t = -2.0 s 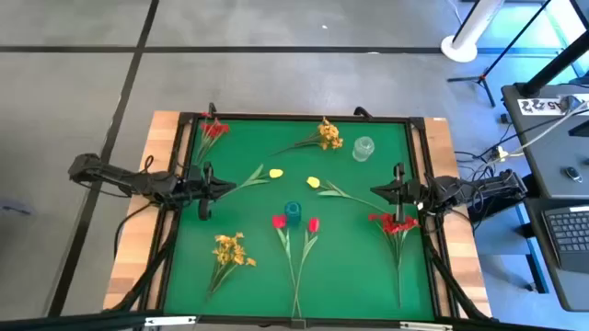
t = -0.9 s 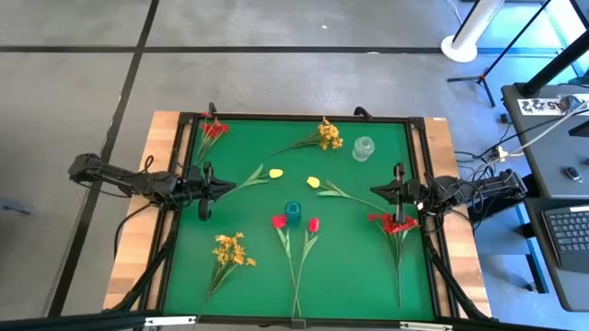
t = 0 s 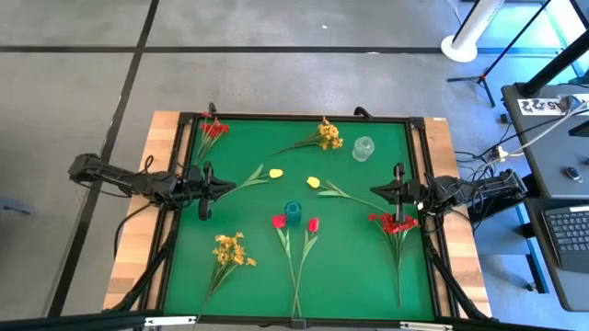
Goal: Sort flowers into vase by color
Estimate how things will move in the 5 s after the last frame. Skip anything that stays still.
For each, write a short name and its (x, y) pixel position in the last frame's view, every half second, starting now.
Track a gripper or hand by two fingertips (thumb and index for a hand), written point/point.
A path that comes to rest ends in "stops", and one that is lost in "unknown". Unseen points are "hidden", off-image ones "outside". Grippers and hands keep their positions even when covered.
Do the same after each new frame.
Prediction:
robot's right gripper: (370, 191)/(370, 191) (370, 191)/(370, 191) (370, 191)/(370, 191) (372, 189)/(372, 189) (387, 170)/(388, 170) (366, 170)/(367, 169) (358, 194)/(359, 187) (355, 203)/(357, 197) (353, 195)/(355, 189) stops

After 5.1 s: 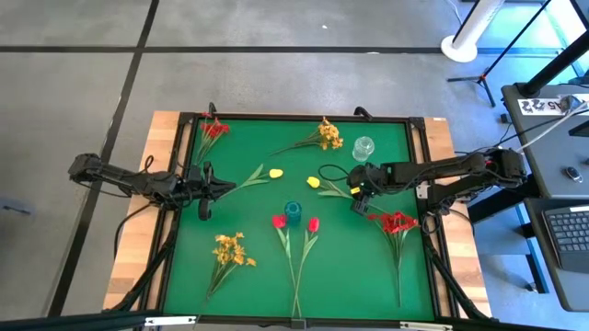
yellow tulip: (337, 192) (337, 192) (337, 192) (338, 192) (336, 190) (328, 177) (318, 167) (311, 183) (307, 182) (292, 184) (293, 181)
robot's right gripper: (350, 196)/(352, 190) (352, 199)/(354, 193) (349, 191)/(351, 185) (349, 203)/(351, 197) (349, 198)/(350, 197) (336, 186)/(336, 186) (325, 179)/(325, 179) (306, 197)/(306, 197) (296, 187)/(296, 187) (290, 193)/(290, 193) (289, 190)/(289, 189)

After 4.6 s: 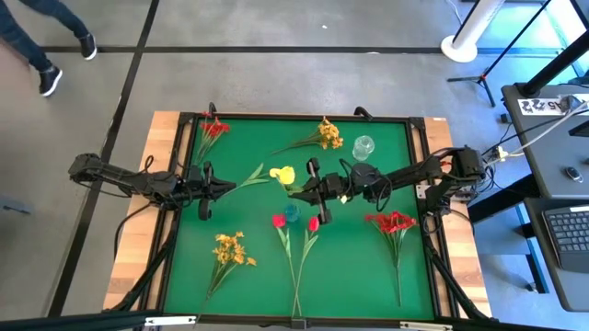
yellow tulip: (289, 185) (294, 180) (284, 183) (263, 192) (243, 200) (250, 206) stops
blue glass vase: (292, 214) (292, 212) (289, 210) (286, 208) (282, 207) (297, 211) (298, 210) (298, 210) (298, 210) (297, 210) (293, 206)
human hand: outside (29, 4)/(25, 10) (32, 23)/(28, 30) (39, 55)/(33, 64) (45, 86)/(39, 97) (50, 88)/(44, 98) (43, 96)/(37, 107) (49, 93)/(43, 105) (49, 107)/(42, 117) (73, 104)/(67, 113) (44, 100)/(37, 108)
robot's right gripper: (289, 194)/(289, 194) (290, 189)/(290, 188) (289, 188)/(289, 186) (287, 188)/(287, 180) (287, 190)/(286, 180) (287, 201)/(287, 191) (304, 208)/(303, 199) (305, 212)/(303, 201) (303, 221)/(301, 203) (301, 219)/(300, 205) (296, 216)/(296, 202)

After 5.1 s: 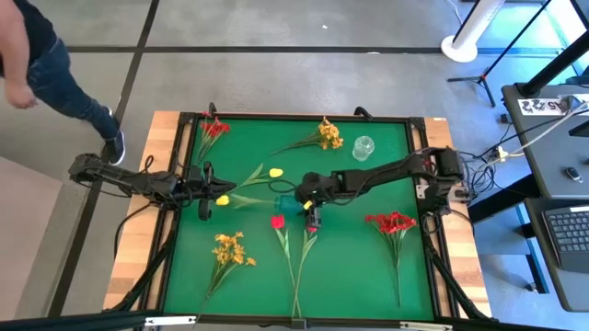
yellow tulip: (248, 201) (259, 186) (270, 171) (279, 158) (281, 156) (282, 153) (283, 151) (283, 151) (283, 154) (288, 154) (293, 153)
blue glass vase: (292, 205) (298, 200) (305, 195) (311, 189) (312, 188) (311, 186) (311, 186) (311, 186) (311, 188) (312, 190) (313, 192)
human hand: (36, 99)/(29, 108) outside outside outside outside outside outside outside outside outside (30, 42)/(25, 52)
robot's left gripper: (236, 186)/(236, 186) (236, 186)/(236, 186) (236, 186)/(236, 186) (236, 186)/(236, 186) (236, 186)/(236, 186) (234, 180)/(234, 180) (240, 194)/(240, 194) (266, 195)/(266, 195) (300, 190)/(301, 197) (303, 187)/(304, 198) (306, 180)/(308, 189)
robot's right gripper: (296, 215)/(296, 202) (303, 217)/(302, 205) (304, 208)/(304, 195) (305, 200)/(303, 186) (305, 200)/(303, 186) (305, 199)/(303, 185) (305, 197)/(304, 183) (305, 197)/(303, 183) (305, 199)/(303, 185) (306, 204)/(303, 190) (305, 207)/(303, 193)

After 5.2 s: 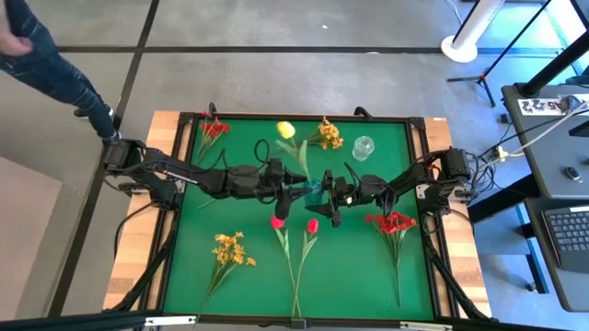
yellow tulip: (295, 153) (298, 155) (301, 157) (299, 160) (288, 166) (280, 166) (285, 165) (293, 163) (299, 163) stops
blue glass vase: (313, 193) (310, 194) (307, 194) (303, 195) (296, 195) (293, 194) (295, 195) stops
robot's left gripper: (309, 181)/(312, 191) (310, 187)/(311, 193) (306, 190)/(307, 196) (299, 188)/(302, 194) (293, 189)/(296, 194) (287, 191)/(290, 197) (284, 193)/(287, 199) (291, 187)/(293, 193) (291, 188)/(294, 194) (284, 190)/(287, 195) (260, 188)/(263, 193)
robot's right gripper: (305, 207)/(303, 193) (303, 207)/(301, 193) (292, 202)/(293, 188) (294, 199)/(297, 185) (287, 201)/(291, 188) (287, 206)/(293, 187) (294, 207)/(299, 189) (294, 208)/(298, 190) (297, 209)/(302, 191) (308, 206)/(313, 188) (333, 223)/(337, 203)

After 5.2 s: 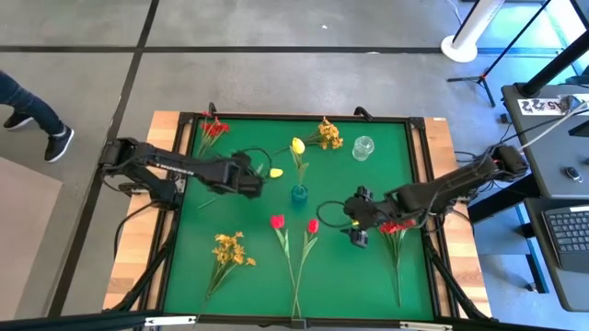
red flower bunch: (209, 139) (209, 139) (209, 139) (209, 139) (209, 139) (210, 140) (224, 109) (243, 92) (259, 75) (272, 67) (281, 71)
human hand: outside outside (51, 47)/(45, 57) (67, 60)/(61, 70) (65, 128)/(58, 139) (56, 223)/(48, 235) outside outside outside outside outside
robot's left gripper: (236, 166)/(241, 170) (214, 143)/(220, 147) (202, 140)/(208, 143) (203, 146)/(209, 148) (201, 154)/(207, 156) (205, 157)/(206, 157) (221, 133)/(221, 133) (255, 108)/(255, 108) (259, 89)/(259, 89) (290, 93)/(290, 93) (297, 101)/(297, 101)
robot's right gripper: (340, 231)/(344, 211) (346, 243)/(348, 221) (346, 243)/(348, 220) (346, 243)/(348, 221) (347, 243)/(348, 221) (347, 244)/(348, 222) (345, 244)/(346, 221) (339, 237)/(339, 211) (332, 178)/(339, 151) (315, 131)/(324, 108) (305, 117)/(314, 95)

